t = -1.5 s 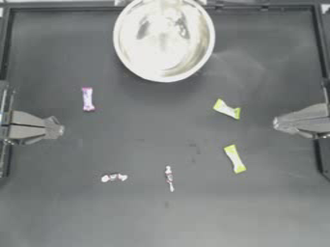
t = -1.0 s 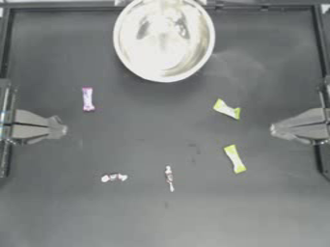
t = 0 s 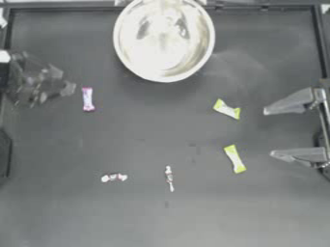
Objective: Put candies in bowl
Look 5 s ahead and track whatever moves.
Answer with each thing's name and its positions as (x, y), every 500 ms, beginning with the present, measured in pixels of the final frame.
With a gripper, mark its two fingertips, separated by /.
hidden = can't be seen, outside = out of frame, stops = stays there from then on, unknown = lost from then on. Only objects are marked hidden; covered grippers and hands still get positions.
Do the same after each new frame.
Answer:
left gripper: (63, 74)/(75, 89) (69, 80)/(80, 91) (76, 85)/(84, 94) (81, 90)/(91, 96) (81, 91)/(95, 95) (81, 95)/(98, 99) (81, 97)/(98, 99) (82, 97)/(97, 97) (85, 98)/(92, 98) (86, 98)/(92, 98) (114, 75)/(119, 77)
right gripper: (264, 111)/(271, 154) (263, 109)/(269, 150) (262, 108)/(266, 147) (261, 107)/(265, 146) (261, 107)/(265, 146) (261, 108)/(265, 147) (265, 109)/(269, 147) stops

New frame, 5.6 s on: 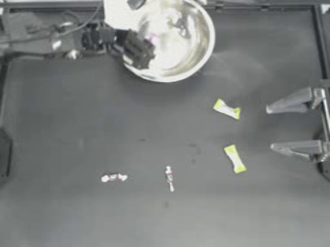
purple and white wrapped candy: (150, 47) (153, 31) (168, 60) (171, 66) stops
left gripper: (150, 48)/(154, 52) (153, 35)/(157, 39) (147, 25)/(164, 39) (143, 30)/(161, 61) (134, 76)/(142, 111) (118, 95)/(124, 129) (108, 110)/(111, 144) (105, 115)/(108, 150) (102, 116)/(105, 150) stops
right gripper: (267, 110)/(271, 147) (267, 110)/(271, 147) (265, 110)/(269, 147) (264, 112)/(269, 148) (263, 80)/(256, 109) (242, 82)/(237, 107) (229, 86)/(225, 108) (229, 95)/(224, 112) (229, 102)/(224, 114) (228, 106)/(225, 113) (229, 103)/(227, 109)

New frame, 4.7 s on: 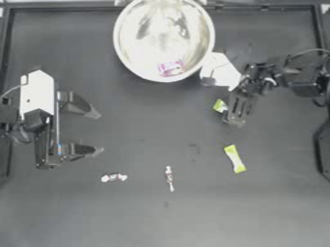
green and white wrapped candy: (227, 109) (229, 102) (224, 103) (199, 68) (182, 40) (168, 56) (164, 53) stops
left gripper: (101, 116)/(104, 150) (101, 117)/(103, 150) (100, 117)/(103, 150) (100, 117)/(103, 150) (100, 118)/(102, 150) (98, 120)/(101, 152) (98, 125)/(102, 157) (102, 141)/(106, 173) (107, 149)/(109, 179) (112, 158)/(112, 186) (113, 163)/(113, 188)
right gripper: (228, 107)/(226, 112) (230, 100)/(227, 106) (225, 101)/(222, 106) (198, 66)/(195, 71) (180, 38)/(177, 43) (176, 23)/(167, 44) (182, 16)/(169, 42) (188, 47)/(179, 75) (195, 59)/(186, 87) (201, 71)/(193, 100) (202, 76)/(195, 105)

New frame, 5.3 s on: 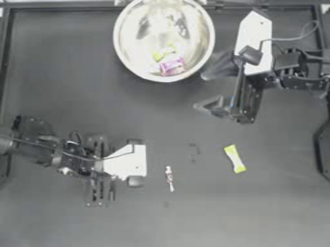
brown and white twist-wrapped candy: (114, 178) (114, 178) (115, 178) hidden hidden (123, 91) (129, 58) hidden hidden hidden (152, 51)
left gripper: (113, 166)/(113, 188) (114, 170)/(114, 184) (115, 175)/(115, 181) (115, 164)/(115, 169) (117, 140)/(117, 145) (125, 88)/(125, 93) (131, 53)/(133, 59) (136, 42)/(142, 57) (141, 31)/(151, 54) (142, 33)/(154, 65) (127, 92)/(132, 125)
right gripper: (201, 77)/(193, 106) (200, 77)/(193, 107) (199, 78)/(192, 108) (201, 79)/(195, 109) (204, 80)/(198, 110) (205, 80)/(199, 110) (205, 80)/(198, 109) (207, 86)/(201, 114) (209, 91)/(203, 119) (215, 100)/(208, 125) (237, 122)/(230, 136)

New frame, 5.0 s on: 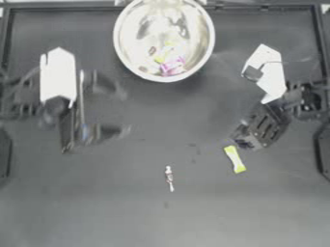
green and white wrapped candy: (235, 159) (235, 159) (235, 159) (235, 159) (235, 159) hidden hidden (210, 122) (194, 76) (180, 35) (171, 35)
left gripper: (126, 96)/(130, 129) (115, 116)/(117, 148) (108, 119)/(110, 151) (106, 120)/(108, 152) (105, 120)/(107, 152) (104, 122)/(106, 153) (104, 123)/(105, 154) (103, 124)/(105, 155) (103, 125)/(105, 155) stops
right gripper: (238, 124)/(232, 137) (241, 143)/(231, 151) (241, 153)/(227, 159) (241, 156)/(226, 162) (240, 157)/(228, 162) (238, 158)/(231, 161) (228, 145)/(222, 148) (213, 124)/(208, 127) (195, 76)/(191, 79) (181, 34)/(177, 37) (182, 48)/(175, 55)

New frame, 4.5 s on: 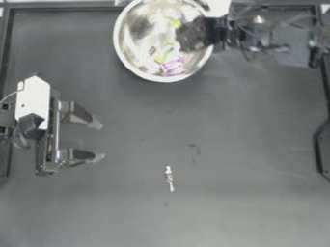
green and white wrapped candy: (180, 33) (170, 35) (160, 37) (153, 39) stops
left gripper: (103, 126)/(105, 156) (102, 127)/(104, 156) (101, 127)/(102, 156) (100, 127)/(101, 157) (99, 127)/(100, 156) (96, 123)/(97, 152) (88, 122)/(89, 151) stops
right gripper: (180, 32)/(176, 35) (182, 48)/(175, 56) (183, 65)/(174, 77) (187, 86)/(175, 100) (197, 124)/(184, 133) (188, 149)/(172, 155) (178, 166)/(162, 171) (175, 177)/(158, 181) (174, 180)/(157, 185) (173, 182)/(157, 187) (173, 178)/(156, 182)

